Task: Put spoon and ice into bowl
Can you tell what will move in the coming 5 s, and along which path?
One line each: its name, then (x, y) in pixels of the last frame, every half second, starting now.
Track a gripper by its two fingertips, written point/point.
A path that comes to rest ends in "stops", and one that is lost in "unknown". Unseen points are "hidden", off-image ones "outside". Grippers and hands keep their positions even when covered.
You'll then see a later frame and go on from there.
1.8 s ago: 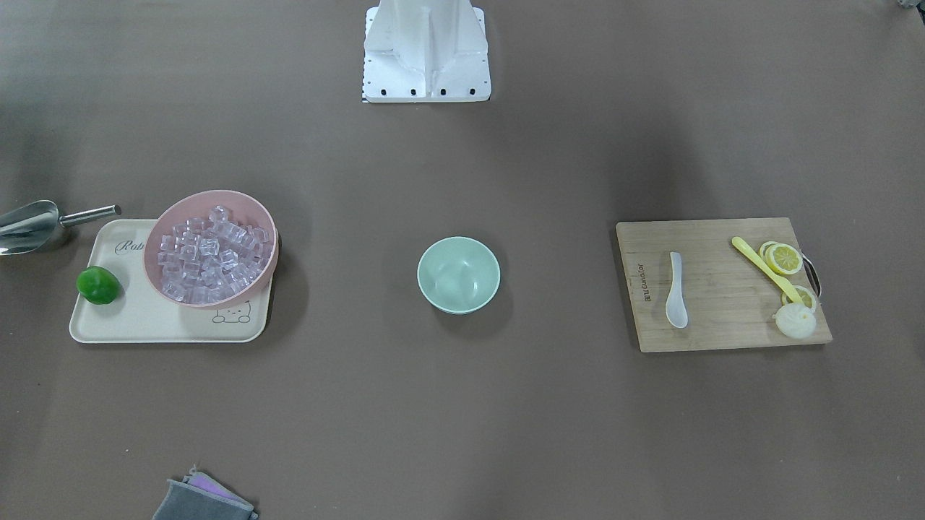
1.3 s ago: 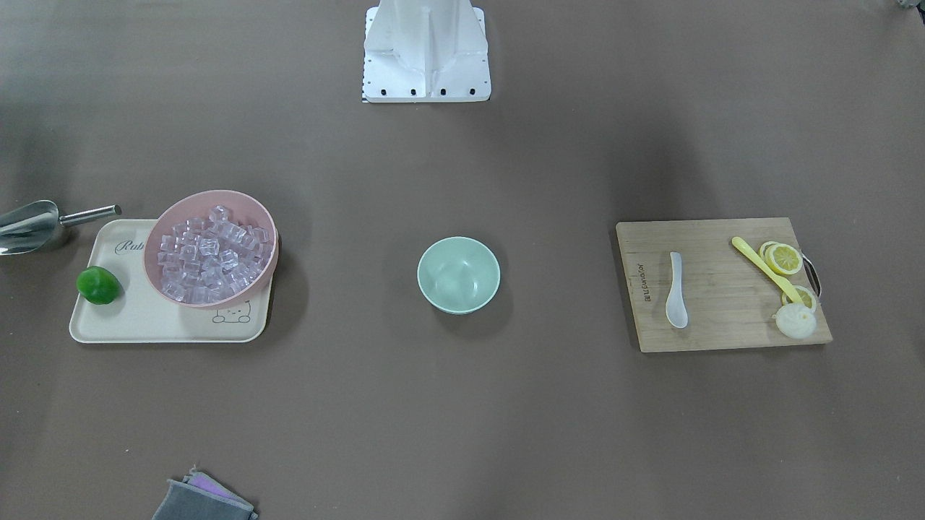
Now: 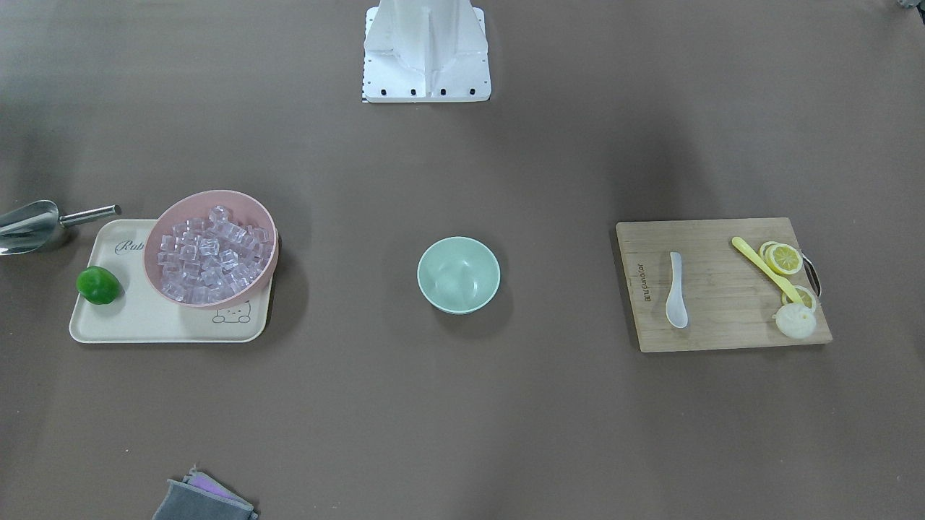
robot's left gripper: outside outside outside outside outside/(899, 228) (856, 258)/(797, 239) (747, 266)/(693, 250) (719, 273)/(667, 261) (713, 287)/(666, 275) (707, 287)/(667, 278) (693, 285)/(662, 277)

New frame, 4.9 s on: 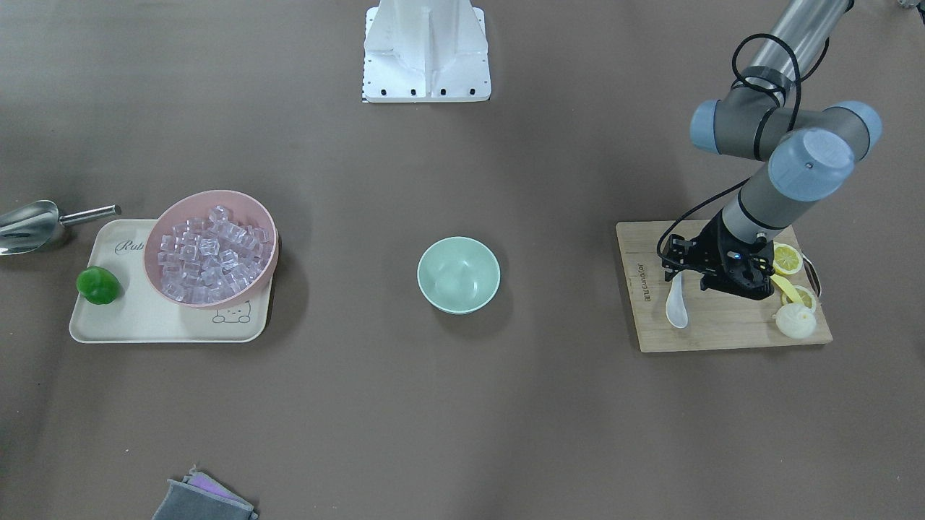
white ceramic spoon: (676, 295) (676, 295) (676, 295) (676, 295) (660, 291) (643, 288) (620, 282) (590, 274) (585, 275) stops
robot's left gripper: (698, 286)/(665, 277) (686, 284)/(658, 277) (686, 283)/(663, 277) (679, 281)/(670, 279) (680, 278)/(670, 275) (656, 266)/(645, 264) (622, 261)/(611, 259) (595, 254)/(585, 252) (588, 253)/(577, 251) stops
robot's right gripper: outside outside outside outside outside (25, 230)/outside (158, 216)/(96, 219) (224, 224)/(171, 220) (239, 237)/(188, 231) (253, 234)/(209, 230) (255, 239)/(219, 235)

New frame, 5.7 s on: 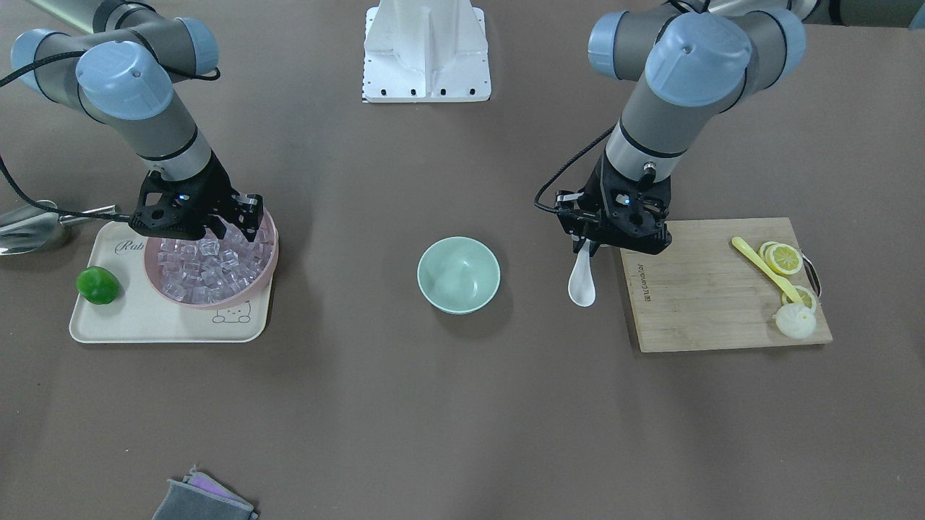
white ceramic spoon: (581, 273) (582, 272) (582, 272) (582, 271) (575, 267) (526, 254) (478, 241) (464, 249) (468, 263) (465, 267) (461, 270)
clear ice cube: (237, 235) (236, 236) (235, 238) (234, 237) (234, 234) (252, 231) (269, 228) (282, 225) (292, 223) (302, 222) (312, 221)
robot's left gripper: (589, 253)/(579, 251) (589, 253)/(579, 250) (589, 253)/(578, 250) (588, 252)/(578, 249) (577, 248)/(566, 245) (521, 236)/(512, 233) (478, 219)/(469, 216) (478, 238)/(469, 235) (475, 253)/(466, 250) (480, 265)/(452, 256) (534, 272)/(479, 257)
robot's right gripper: (254, 241)/(226, 238) (253, 240)/(224, 237) (249, 242)/(226, 240) (248, 241)/(232, 240) (244, 230)/(229, 229) (274, 228)/(258, 227) (287, 227)/(271, 227) (293, 227)/(277, 227) (300, 226)/(284, 226) (301, 226)/(285, 226) (321, 225)/(305, 225)

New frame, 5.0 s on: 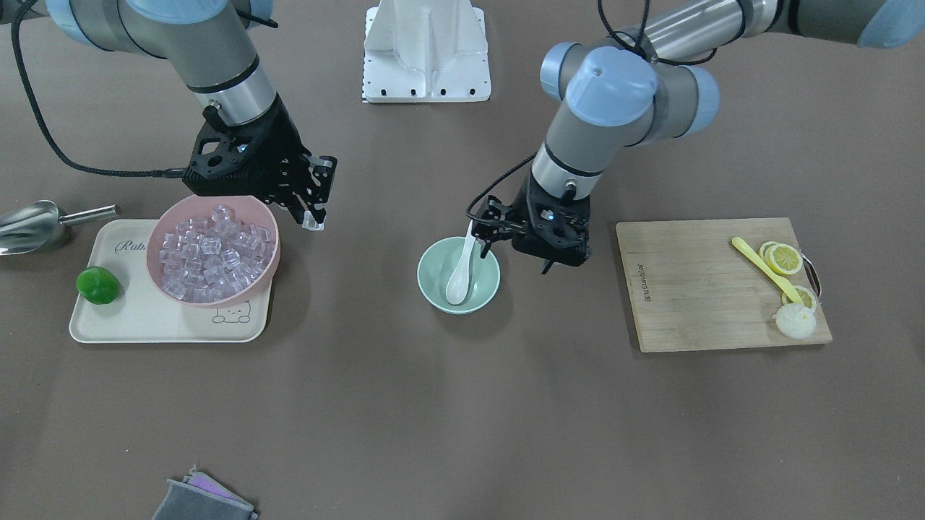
clear ice cube: (312, 221) (362, 233) (411, 245) (439, 259) (443, 274) (447, 289) stops
robot's left gripper: (536, 272)/(481, 257) (659, 286)/(601, 275) (716, 285)/(658, 277) (730, 285)/(672, 279) (734, 287)/(676, 281) (770, 287)/(711, 283) (919, 252)/(852, 247) outside outside outside outside
robot's right gripper: (322, 225)/(306, 225) (374, 262)/(358, 261) (434, 267)/(418, 267) (448, 256)/(434, 257) (459, 256)/(409, 257) (325, 250)/(261, 252) (114, 216)/(38, 222) outside outside outside outside

